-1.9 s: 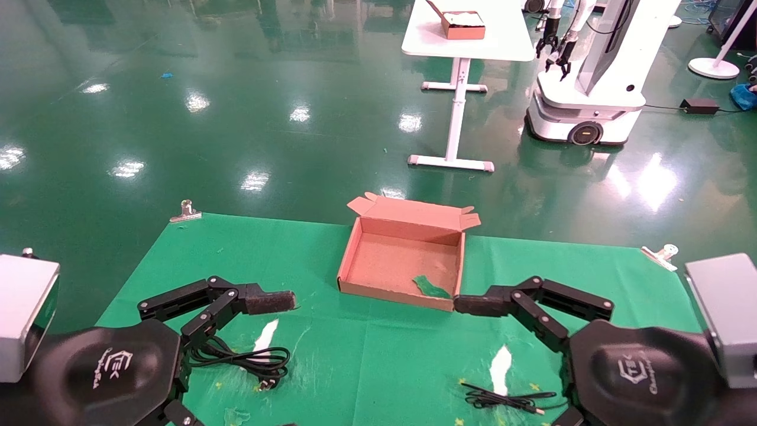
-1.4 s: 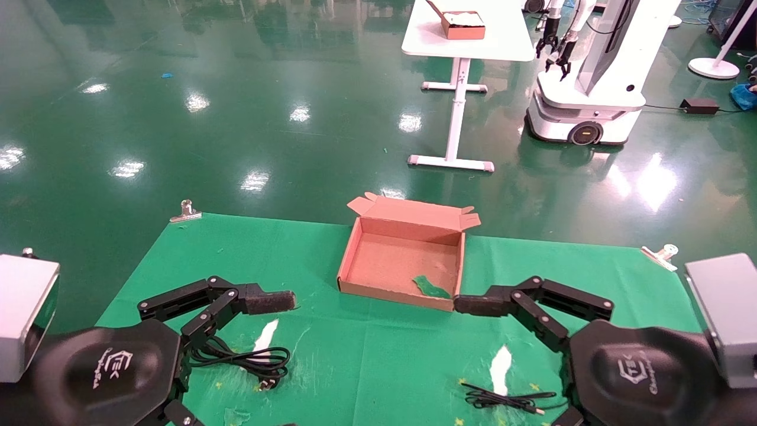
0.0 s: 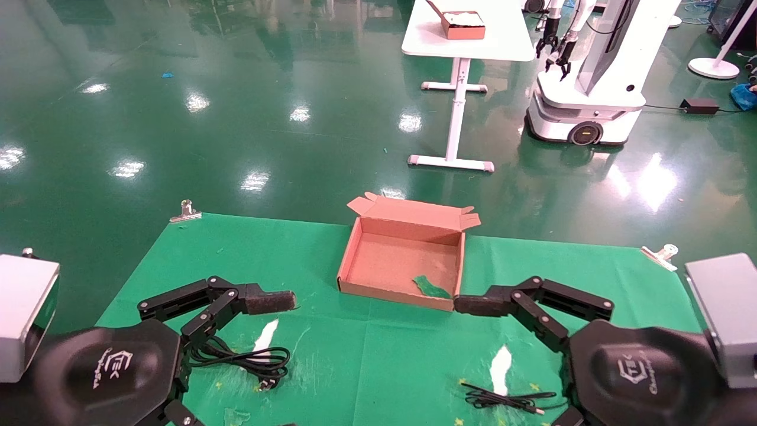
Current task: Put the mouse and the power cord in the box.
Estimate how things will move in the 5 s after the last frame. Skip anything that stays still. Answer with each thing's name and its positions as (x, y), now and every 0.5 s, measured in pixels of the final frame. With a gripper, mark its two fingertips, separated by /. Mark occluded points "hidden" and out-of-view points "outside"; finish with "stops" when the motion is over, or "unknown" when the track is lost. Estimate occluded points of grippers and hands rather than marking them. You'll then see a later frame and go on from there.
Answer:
black bundled power cord: (240, 360) (240, 360) (240, 360) (240, 360) (240, 360) (240, 360) (240, 360) (240, 359) (241, 357) (242, 339) (245, 259)
black wired mouse: (561, 383) (561, 383) (561, 383) (561, 383) (561, 383) (561, 383) (561, 383) (562, 381) (563, 377) (553, 363) (495, 310)
robot's left gripper: (286, 422)/(285, 317) outside/(296, 343) (262, 412)/(273, 350) (240, 400)/(256, 349) (232, 388)/(251, 341) (228, 384)/(247, 339) (230, 382)/(247, 341) (236, 374)/(247, 349) (241, 367)/(245, 358) (256, 324)/(257, 318) (294, 191)/(293, 185)
robot's right gripper: (462, 408)/(468, 306) (481, 415)/(485, 325) (530, 382)/(534, 325) (529, 393)/(521, 342) (524, 408)/(511, 358) (520, 409)/(506, 359) (518, 405)/(506, 362) (512, 397)/(506, 372) (509, 388)/(507, 380) (511, 323)/(510, 320) (474, 197)/(473, 193)

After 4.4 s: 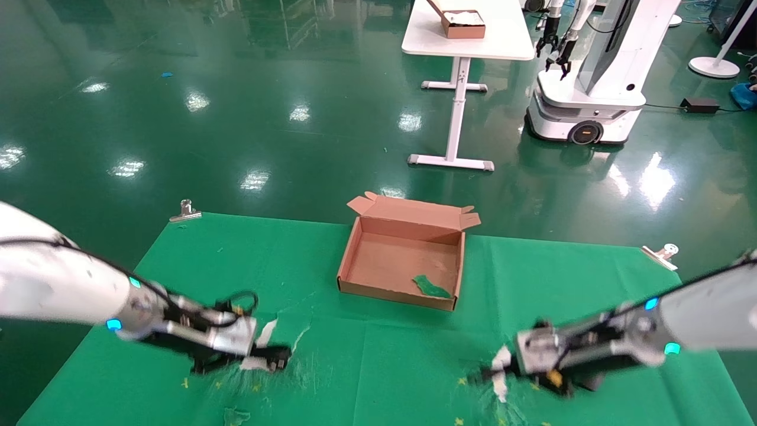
black bundled power cord: (241, 355) (244, 275) (247, 194) (259, 177) (287, 203) (330, 231) (373, 259) (387, 237) (395, 269) stops
black wired mouse: (564, 374) (507, 321) (449, 267) (421, 250) (416, 256) (414, 262) stops
robot's left gripper: (250, 341)/(252, 335) (290, 216)/(289, 210) (276, 153)/(274, 148) (274, 194)/(272, 189) (289, 187)/(288, 181) (330, 208)/(329, 203) (376, 254)/(377, 248) (397, 240)/(398, 234) (397, 267)/(397, 255) (397, 305)/(389, 273) (380, 327)/(363, 276)
robot's right gripper: (510, 348)/(509, 344) (490, 214)/(489, 211) (419, 195)/(418, 191) (390, 224)/(389, 220) (401, 212)/(401, 205) (478, 148)/(479, 127) (583, 114)/(583, 71) (595, 120)/(595, 70) (567, 137)/(573, 86) (509, 170)/(528, 121) (474, 204)/(500, 153)

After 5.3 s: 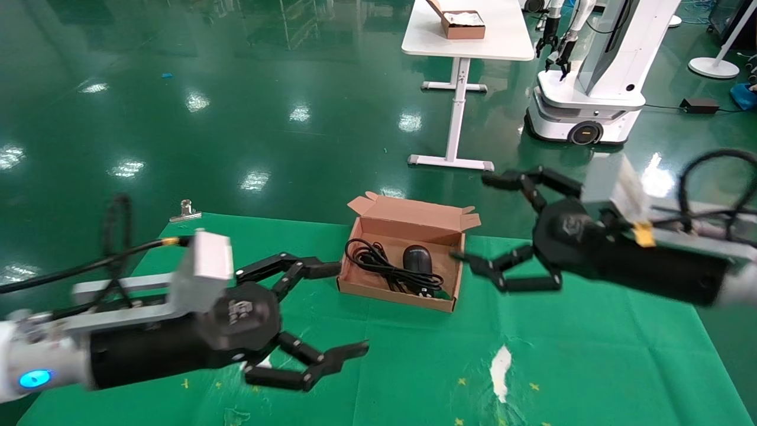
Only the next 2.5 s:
robot's left gripper: (356, 345)/(339, 280) (293, 412)/(290, 312) outside/(281, 321) (284, 425)/(283, 319) stops
robot's right gripper: (462, 237)/(487, 181) (458, 365)/(470, 276) outside/(467, 323) (462, 414)/(467, 310) (462, 409)/(468, 306) (462, 407)/(468, 305)

